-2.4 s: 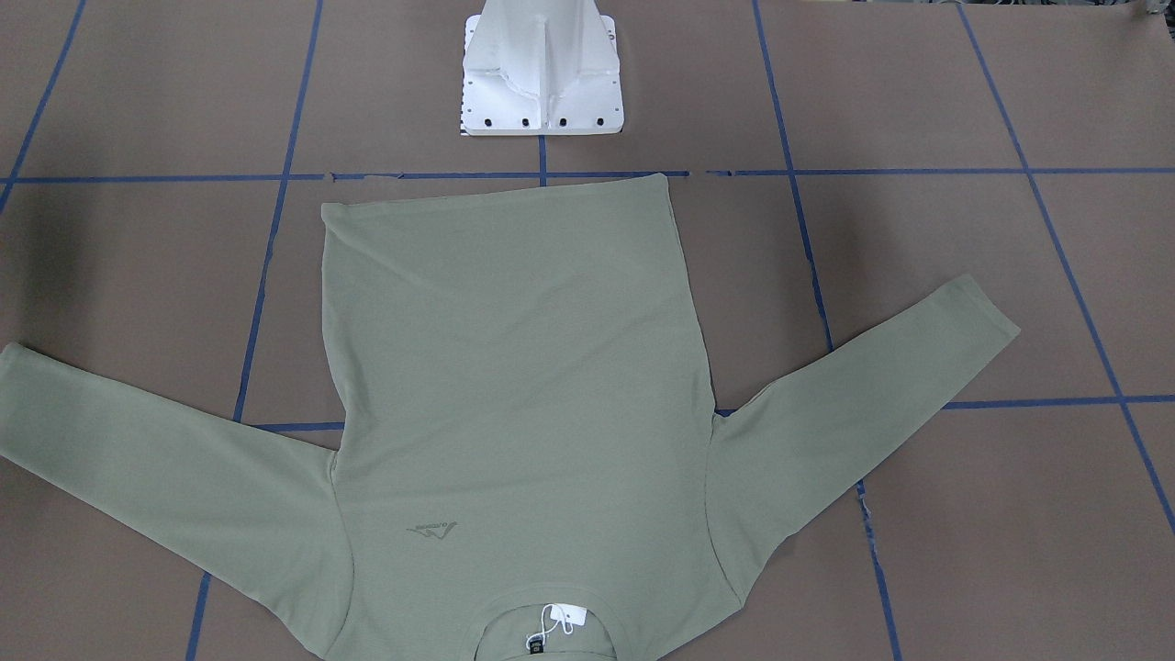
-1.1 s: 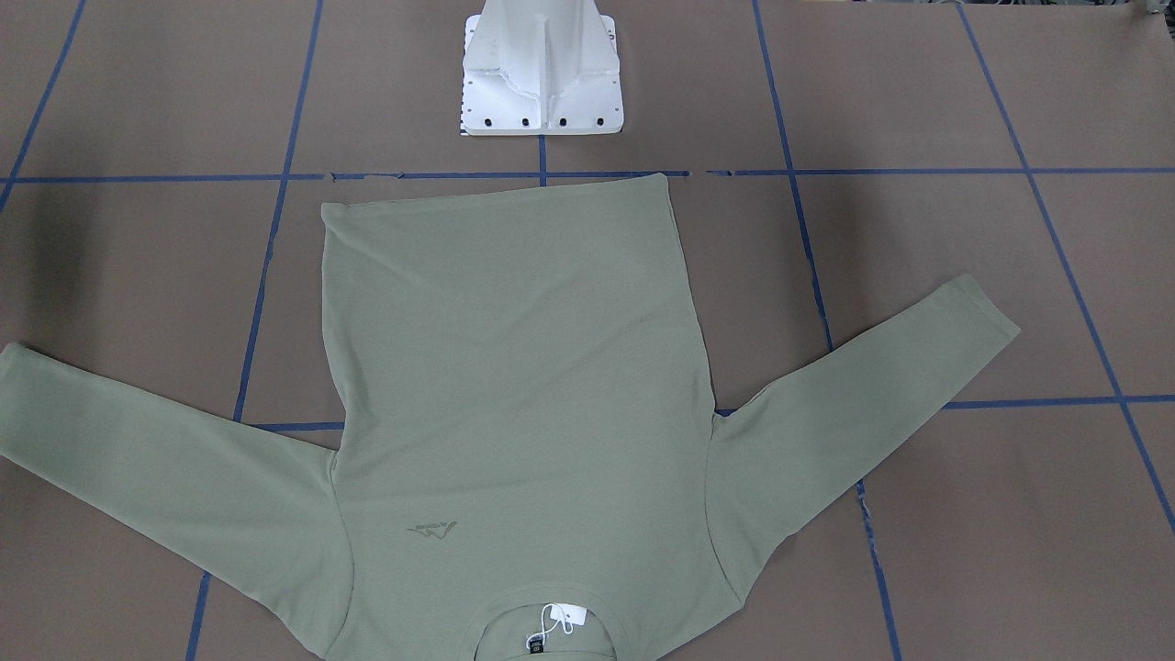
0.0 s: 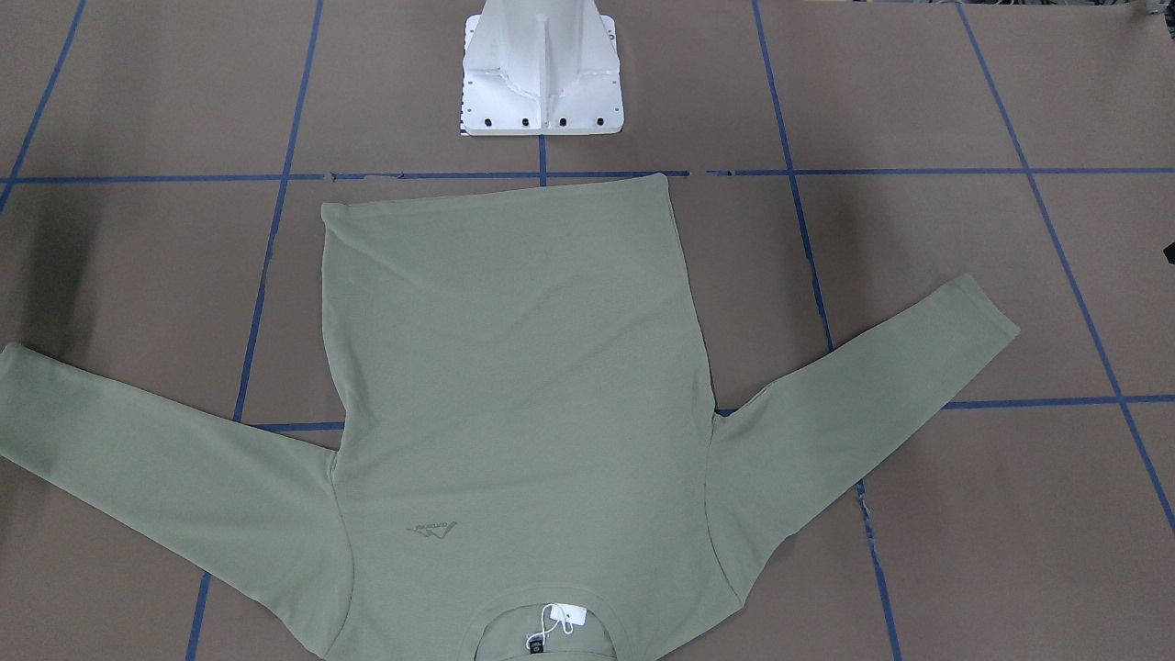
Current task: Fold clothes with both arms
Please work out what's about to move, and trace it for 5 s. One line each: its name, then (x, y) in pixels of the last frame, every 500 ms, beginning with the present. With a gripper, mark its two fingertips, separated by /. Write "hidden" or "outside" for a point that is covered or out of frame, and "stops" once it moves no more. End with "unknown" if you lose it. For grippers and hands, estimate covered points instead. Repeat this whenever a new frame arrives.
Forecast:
green long-sleeve shirt: (518, 442) (518, 442) (518, 442) (518, 442) (518, 442) (518, 442) (518, 442) (527, 442) (540, 442) (551, 441) (561, 439)
robot's right gripper: outside outside outside outside outside outside outside outside (100, 396)/(99, 395) (367, 413)/(365, 412) (628, 434)/(626, 433)

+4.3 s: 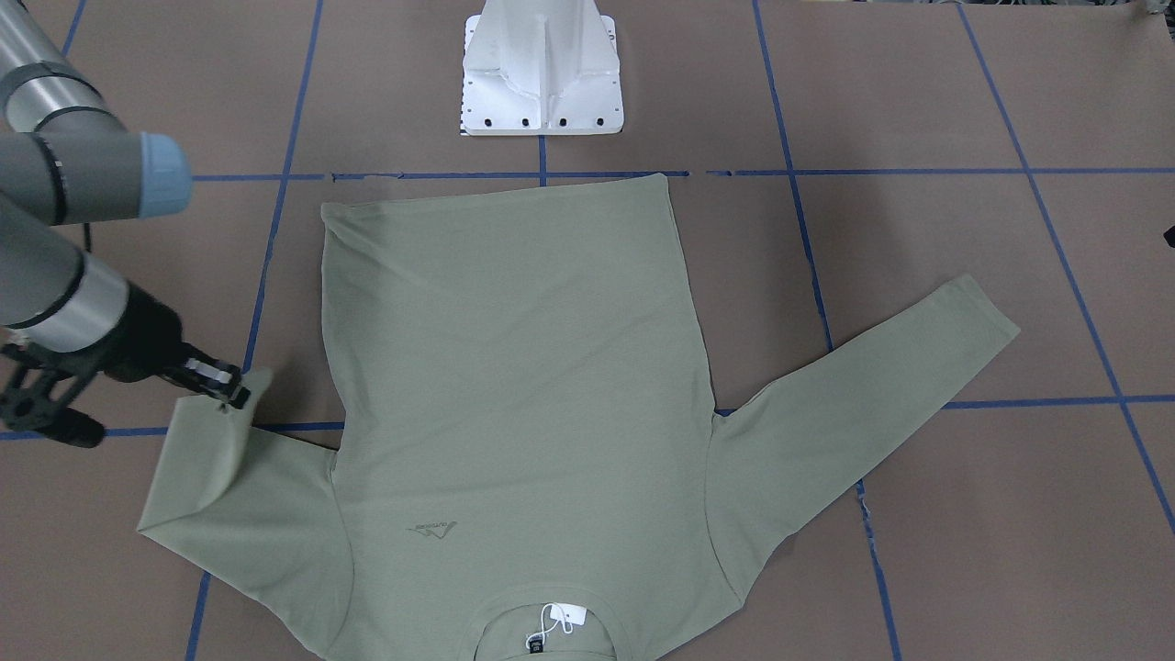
green long-sleeve shirt: (547, 442) (557, 440) (566, 437) stops
robot's left gripper: outside/(1169, 244) outside/(1169, 242) outside/(1168, 243) outside/(1158, 250) (1149, 307)/(1089, 286) (1069, 331)/(1017, 320) (1039, 333)/(993, 325) (1030, 333)/(990, 326) (1022, 332)/(989, 327) (1002, 329)/(1001, 329) (955, 298)/(954, 298)
robot's right gripper: (242, 400)/(240, 400) (535, 431)/(533, 431) (689, 428)/(687, 428) (732, 412)/(721, 410) (774, 399)/(715, 388) (738, 401)/(664, 384) (701, 405)/(630, 388) (694, 407)/(624, 389) (687, 405)/(618, 387) (683, 405)/(615, 387) (602, 398)/(538, 382)

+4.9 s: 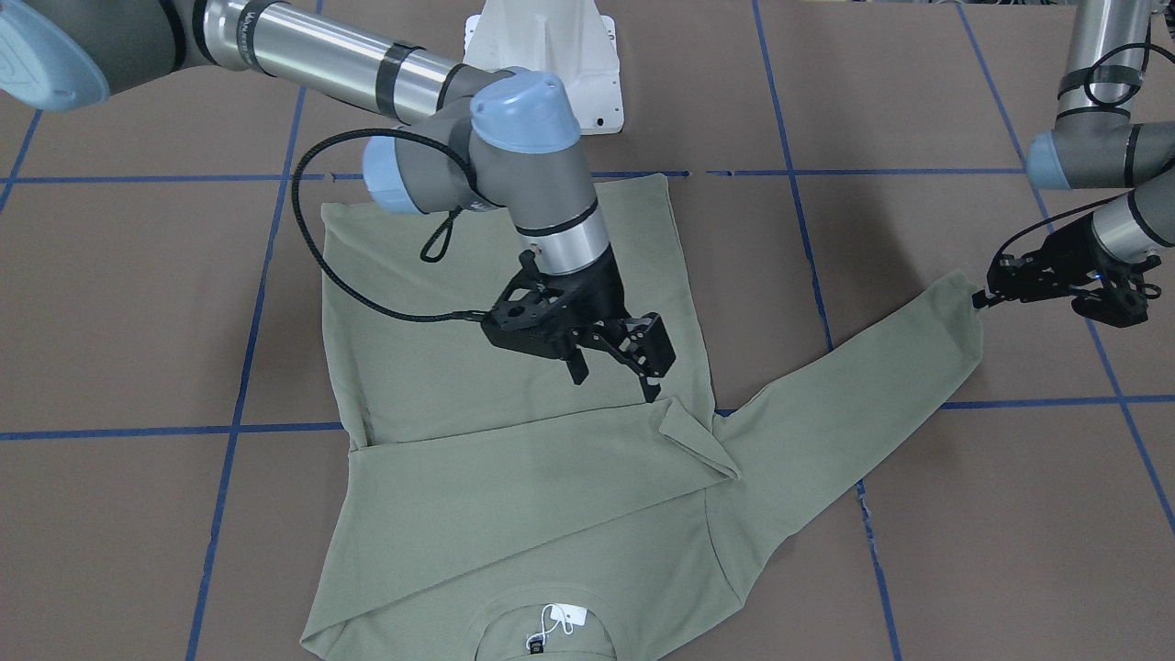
green long-sleeve shirt: (571, 435) (553, 434) (536, 432) (523, 427) stops
robot's left gripper: (975, 306)/(973, 306) (878, 303)/(876, 303) (626, 327)/(624, 327) (377, 413)/(375, 413) (356, 445)/(348, 446) (363, 384)/(301, 385) (481, 285)/(426, 276) (560, 225)/(513, 211) (572, 217)/(527, 204) (573, 221)/(528, 209) (578, 223)/(534, 212)
robot's right gripper: (650, 399)/(583, 382) (456, 415)/(393, 402) (209, 426)/(144, 418) (78, 410)/(11, 407) (69, 401)/(2, 397) (127, 380)/(65, 374) (252, 294)/(197, 285) (340, 232)/(295, 219) (378, 224)/(336, 209) (372, 231)/(331, 215) (354, 227)/(313, 210)

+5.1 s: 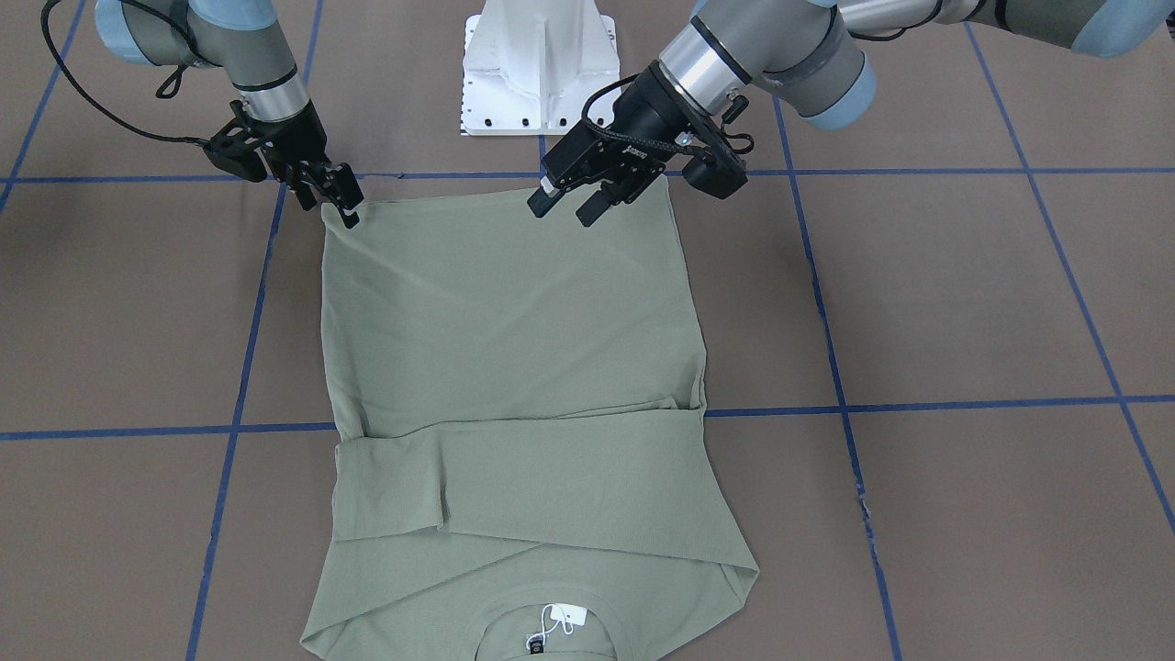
robot's left gripper: (579, 223)/(534, 212) (579, 223)/(535, 213) (579, 223)/(535, 213) (587, 219)/(543, 209) (612, 174)/(568, 176) (660, 160)/(619, 171) (678, 163)/(641, 176) (672, 163)/(640, 175) (666, 166)/(637, 176) (659, 170)/(634, 178) (650, 171)/(648, 171)
robot's right gripper: (354, 226)/(313, 209) (352, 227)/(317, 213) (340, 226)/(331, 222) (337, 214)/(336, 213) (333, 181)/(332, 181) (324, 170)/(323, 170) stops

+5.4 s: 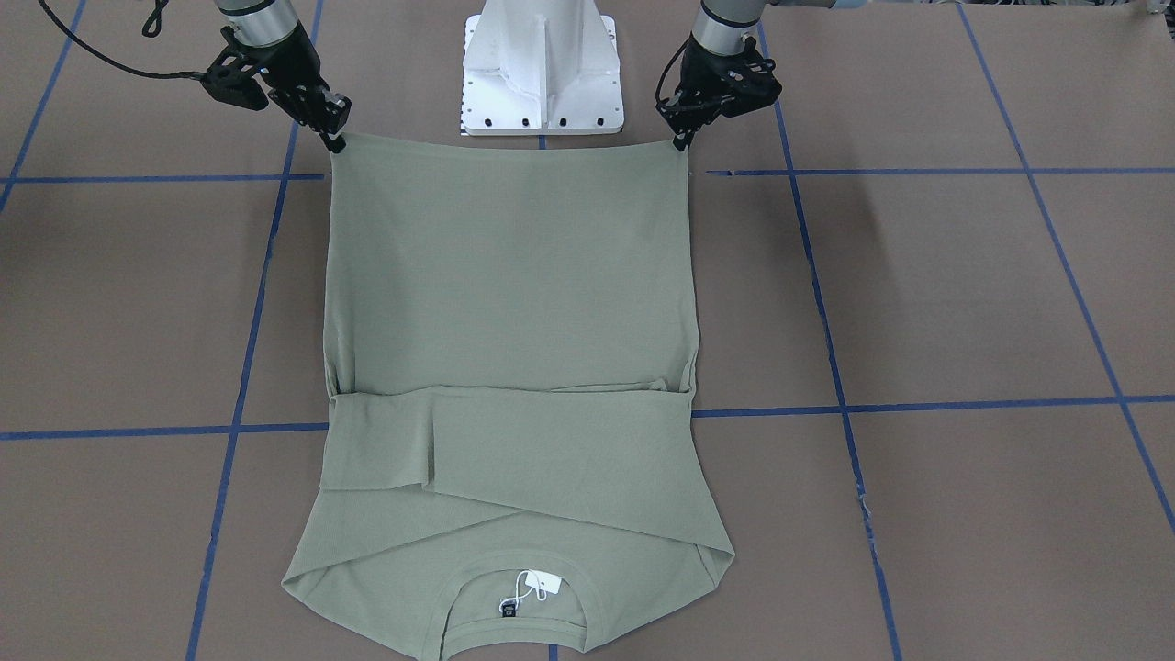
green long-sleeve shirt: (510, 393) (513, 369) (513, 376) (510, 407) (508, 432) (508, 441) (507, 449) stops
robot's left gripper: (678, 150)/(677, 150) (681, 126)/(679, 126) (666, 100)/(665, 100) (652, 200)/(650, 201) (692, 345)/(690, 345) (710, 443)/(708, 444) (710, 493)/(708, 494) (726, 509)/(724, 510) (734, 515)/(731, 516) (764, 523)/(737, 529) (772, 525)/(740, 532)
robot's right gripper: (340, 150)/(339, 150) (364, 116)/(363, 116) (358, 123)/(357, 123) (331, 191)/(330, 191) (302, 350)/(301, 349) (270, 495)/(269, 495) (272, 536)/(270, 535) (271, 542)/(269, 542) (282, 547)/(270, 542) (297, 527)/(260, 512) (321, 418)/(281, 398)

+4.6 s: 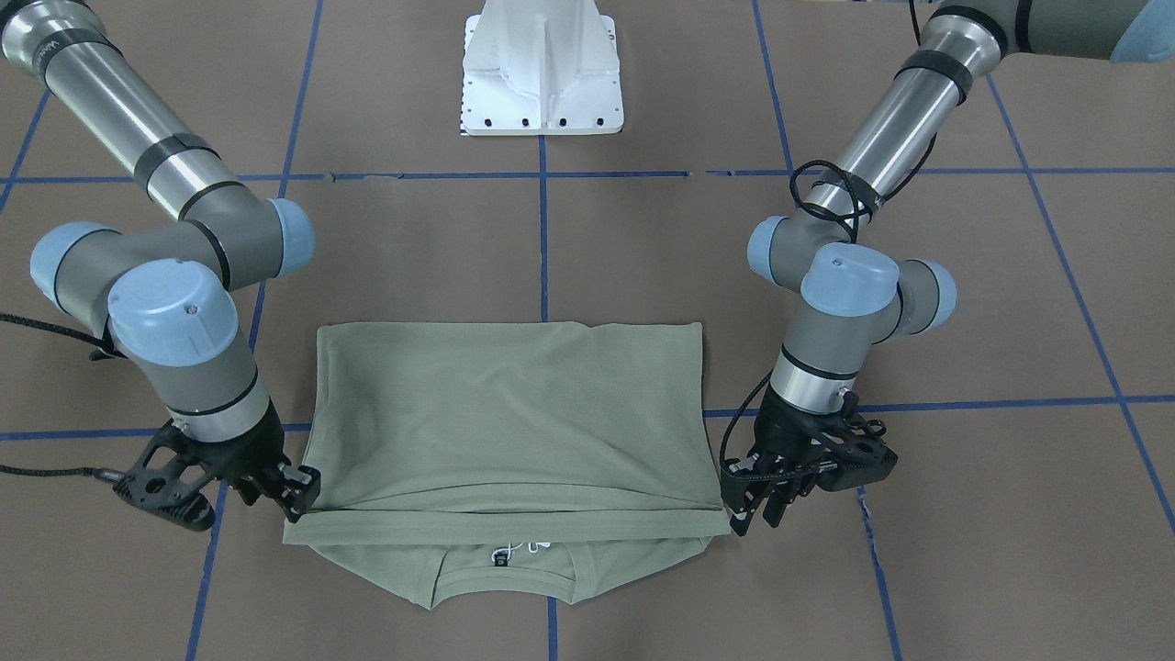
green long-sleeve shirt: (507, 452) (507, 452) (507, 452) (507, 452) (506, 451) (493, 432) (463, 374) (433, 315) (420, 290) stops
robot's left gripper: (767, 523)/(738, 531) (771, 525)/(740, 532) (771, 523)/(740, 530) (772, 523)/(741, 530) (773, 522)/(741, 529) (756, 489)/(725, 492) (707, 388)/(678, 387) (663, 325)/(631, 325) (658, 303)/(624, 311) (644, 289)/(610, 297) (638, 289)/(610, 296)
robot's right gripper: (298, 512)/(260, 497) (327, 406)/(288, 386) (350, 358)/(313, 338) (343, 350)/(309, 331) (328, 341)/(323, 338) (311, 286)/(310, 286) (338, 153)/(337, 152) (369, 91)/(355, 87) (376, 120)/(329, 103) (368, 134)/(322, 115) (367, 135)/(321, 117)

